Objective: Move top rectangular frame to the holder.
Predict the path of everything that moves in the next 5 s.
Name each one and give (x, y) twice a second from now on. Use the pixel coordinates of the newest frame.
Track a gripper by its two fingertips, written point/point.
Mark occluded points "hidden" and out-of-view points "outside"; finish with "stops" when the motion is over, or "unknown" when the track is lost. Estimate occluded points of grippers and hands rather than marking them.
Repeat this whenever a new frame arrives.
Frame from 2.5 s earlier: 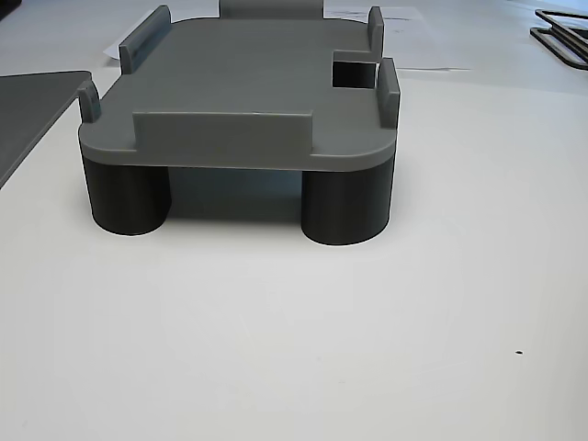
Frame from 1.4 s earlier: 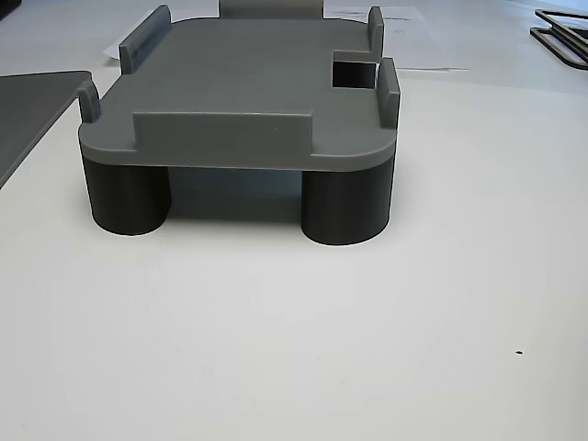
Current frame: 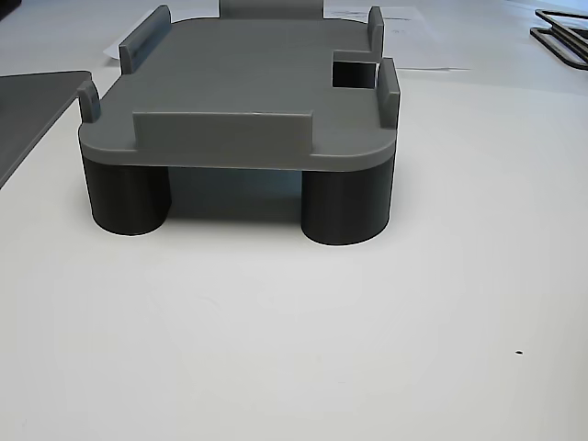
black robot gripper: outside outside outside outside outside outside outside outside outside (133, 35)/(154, 29) (125, 47)/(147, 41)

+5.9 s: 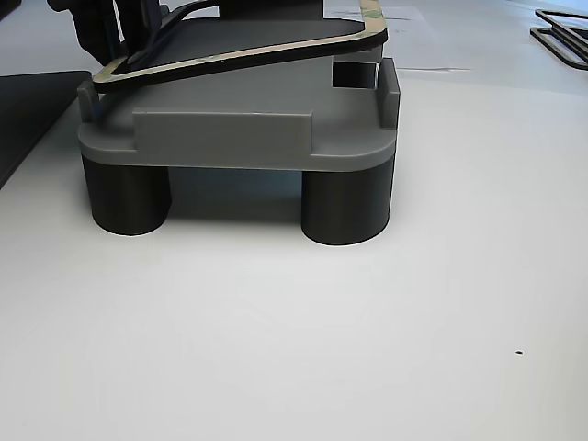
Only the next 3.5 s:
black rectangular frame with beige tape: (256, 19) (254, 28) (252, 34) (252, 53) (253, 70) stops
black robot gripper: (111, 69)/(134, 62) (109, 77)/(132, 70) (107, 82)/(131, 76) (90, 77)/(141, 70) (73, 70)/(152, 62) outside outside outside

